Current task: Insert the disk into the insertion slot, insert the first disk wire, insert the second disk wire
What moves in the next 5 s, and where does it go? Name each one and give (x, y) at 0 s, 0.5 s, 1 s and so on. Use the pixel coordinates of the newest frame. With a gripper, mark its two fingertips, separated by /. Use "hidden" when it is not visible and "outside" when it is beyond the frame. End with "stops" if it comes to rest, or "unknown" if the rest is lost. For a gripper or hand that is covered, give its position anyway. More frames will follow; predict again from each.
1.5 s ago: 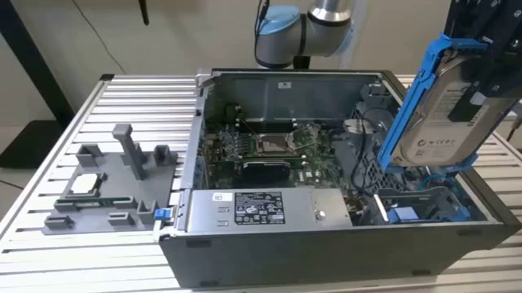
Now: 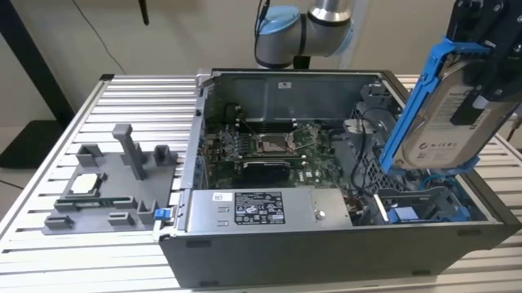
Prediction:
hard disk in blue caddy: (455, 111) (456, 113) (457, 116) (458, 119) (459, 123) (458, 129) (457, 133) (456, 138) (455, 142) (452, 146) (449, 150)
gripper: (452, 118)/(452, 118) (456, 121)/(456, 121) (459, 123)/(459, 123) (459, 123)/(459, 123) (456, 129)/(456, 129) (457, 134)/(457, 134) (457, 138)/(457, 138) (453, 142)/(453, 142) (454, 145)/(454, 145) (451, 149)/(451, 149) (449, 152)/(449, 152)

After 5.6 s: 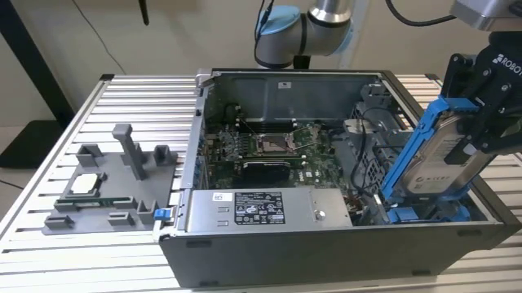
hard disk in blue caddy: (446, 154) (444, 156) (443, 159) (442, 161) (440, 165) (438, 169) (436, 173) (432, 179) (427, 188) (422, 196) (417, 204)
gripper: (446, 156)/(446, 156) (442, 157)/(442, 157) (443, 159)/(443, 159) (441, 162)/(441, 162) (440, 164)/(440, 164) (437, 168)/(437, 168) (434, 172)/(434, 172) (431, 176)/(431, 176) (430, 177)/(430, 177) (430, 177)/(430, 177) (419, 148)/(454, 199)

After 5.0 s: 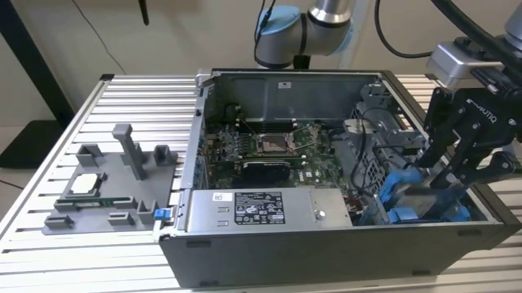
hard disk in blue caddy: (417, 204) (409, 217) (406, 222) stops
gripper: (419, 148)/(454, 199) (420, 147)/(454, 199) (422, 144)/(457, 195) (422, 139)/(457, 191) (417, 137)/(451, 187) (413, 131)/(446, 180) (408, 124)/(439, 171) (406, 122)/(436, 167) (405, 125)/(434, 170) (403, 127)/(432, 172) (401, 127)/(430, 172)

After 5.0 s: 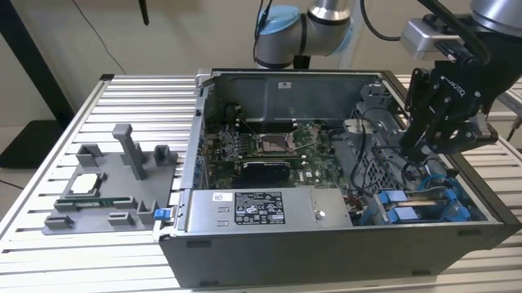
gripper: (401, 127)/(430, 172) (400, 124)/(427, 170) (400, 124)/(427, 170) (400, 124)/(427, 170) (408, 151)/(408, 151) (408, 152)/(408, 152) (409, 152)/(409, 152) (409, 151)/(409, 151) (412, 151)/(412, 151) (415, 153)/(415, 153) (420, 157)/(420, 157)

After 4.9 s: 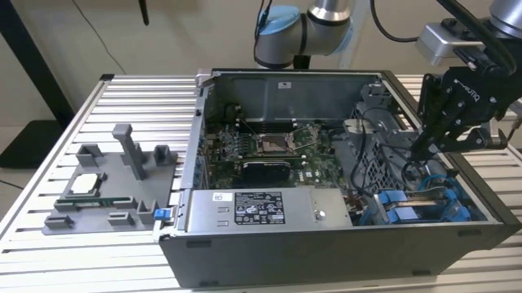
black disk wire with connector: (405, 152) (406, 153) (407, 154) (408, 155) (409, 157) (410, 158) (411, 160) (412, 161) stops
gripper: (419, 156)/(419, 156) (421, 159)/(421, 159) (422, 159)/(422, 159) (423, 161)/(423, 161) (425, 165)/(425, 165) (428, 169)/(428, 169) (429, 172)/(429, 172) (430, 175)/(430, 175) (431, 178)/(431, 178) (432, 181)/(432, 181) (435, 183)/(435, 183)

